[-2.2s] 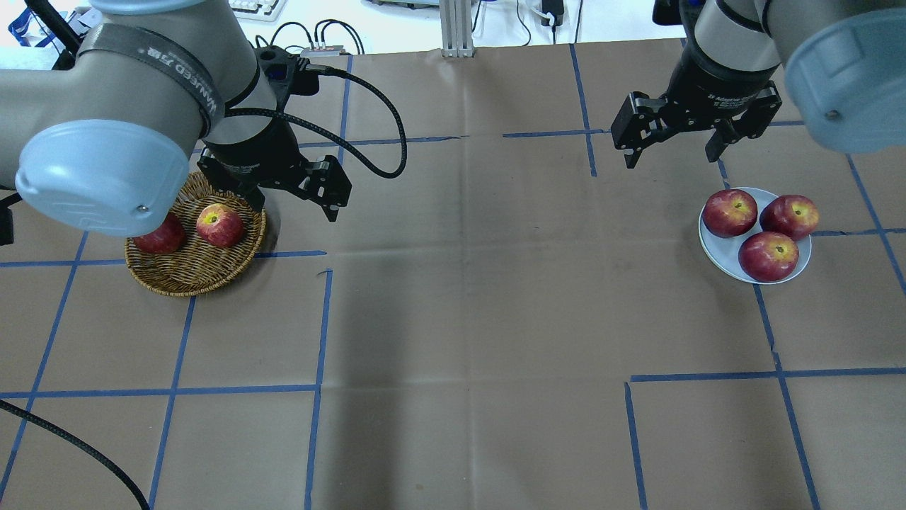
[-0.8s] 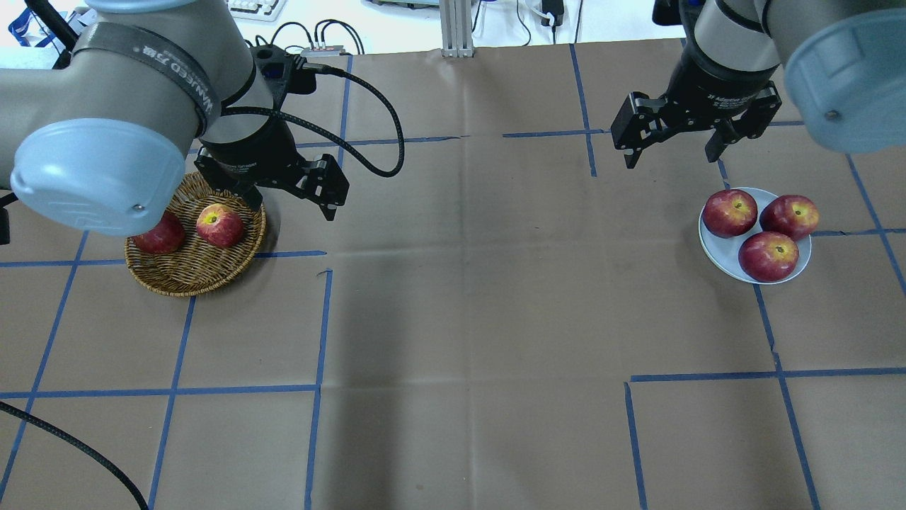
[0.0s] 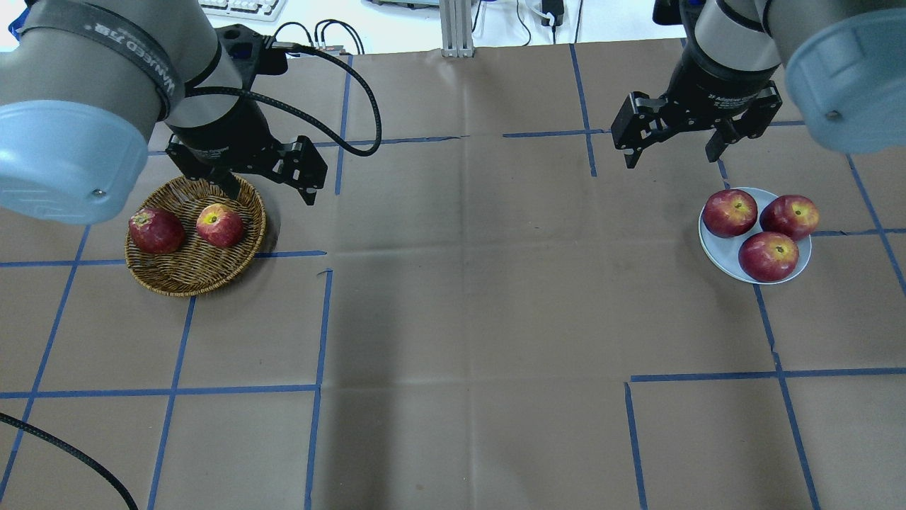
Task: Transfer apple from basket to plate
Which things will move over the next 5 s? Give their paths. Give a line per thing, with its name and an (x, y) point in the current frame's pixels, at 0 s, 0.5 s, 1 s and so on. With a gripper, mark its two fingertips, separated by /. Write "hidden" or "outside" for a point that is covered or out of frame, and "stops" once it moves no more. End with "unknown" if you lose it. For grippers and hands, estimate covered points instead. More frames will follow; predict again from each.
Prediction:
red-yellow apple: (219, 225) (219, 225) (219, 225) (219, 225) (219, 225) (219, 226) (217, 225) (255, 216) (337, 210) (398, 222) (460, 234)
robot's left gripper: (240, 194)/(309, 198) (202, 191)/(265, 198) (182, 200)/(232, 210) (190, 212)/(237, 222) (191, 220)/(236, 228) (199, 226)/(241, 233) (210, 224)/(238, 228) (235, 213)/(261, 215) (349, 205)/(377, 205) (441, 224)/(468, 224) (455, 234)/(481, 233)

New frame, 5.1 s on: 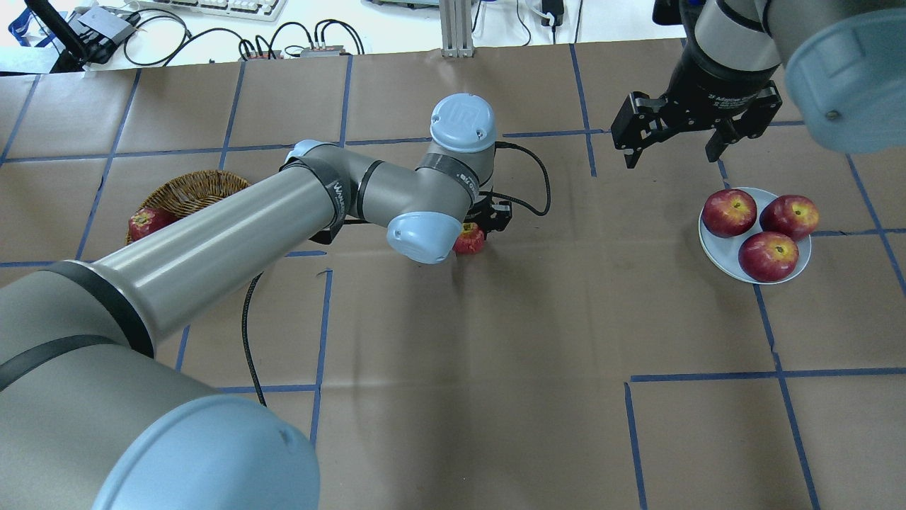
red-yellow apple: (467, 235) (467, 235) (467, 235) (467, 235) (467, 235) (467, 235) (467, 235) (467, 235) (467, 236) (495, 221) (557, 190)
robot's left gripper: (455, 234)/(482, 233) (444, 225)/(491, 223) (369, 188)/(430, 187) (264, 188)/(334, 194) (254, 190)/(324, 197) (248, 180)/(318, 187) (245, 181)/(317, 187) (243, 168)/(316, 174) (243, 157)/(316, 163) (242, 162)/(314, 172) (240, 158)/(312, 170)
robot's right gripper: (632, 160)/(707, 155) (632, 161)/(707, 155) (632, 161)/(706, 156) (629, 160)/(703, 155) (542, 162)/(608, 161) (466, 185)/(522, 188) (450, 210)/(501, 213) (450, 220)/(497, 223) (450, 232)/(489, 233) (462, 221)/(488, 222) (553, 174)/(584, 174)

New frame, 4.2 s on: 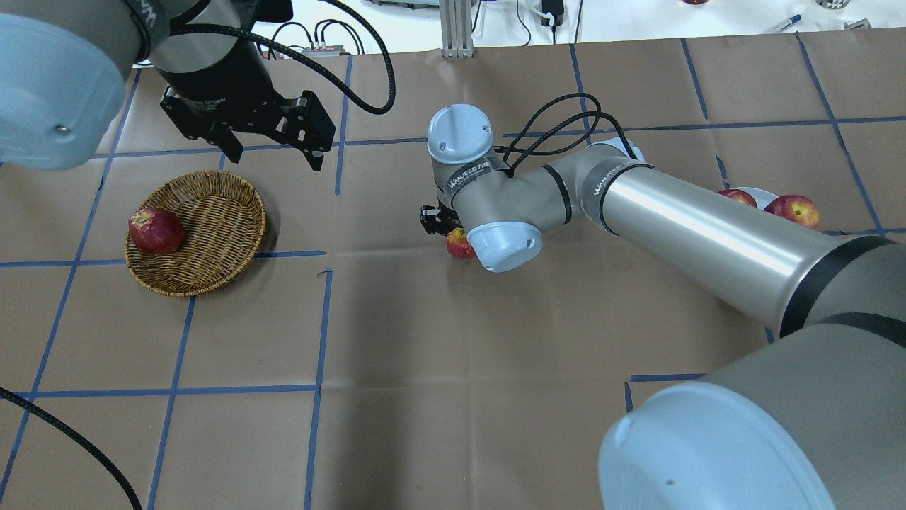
red-yellow apple: (463, 238) (525, 206) (587, 175) (756, 180) (787, 200) (787, 207) (780, 210) stops
robot's left gripper: (243, 160)/(316, 167) (242, 162)/(313, 173) (241, 155)/(313, 168) (243, 159)/(312, 175) (237, 158)/(308, 174) (227, 155)/(301, 173) (220, 161)/(295, 180) stops
robot's right gripper: (455, 234)/(482, 235) (490, 198)/(518, 199) (623, 163)/(654, 161) (729, 180)/(760, 177) (764, 203)/(793, 199) (765, 208)/(794, 204) (757, 204)/(809, 198) (767, 184)/(824, 178) (763, 156)/(827, 149) (705, 150)/(775, 143) (655, 166)/(730, 162)

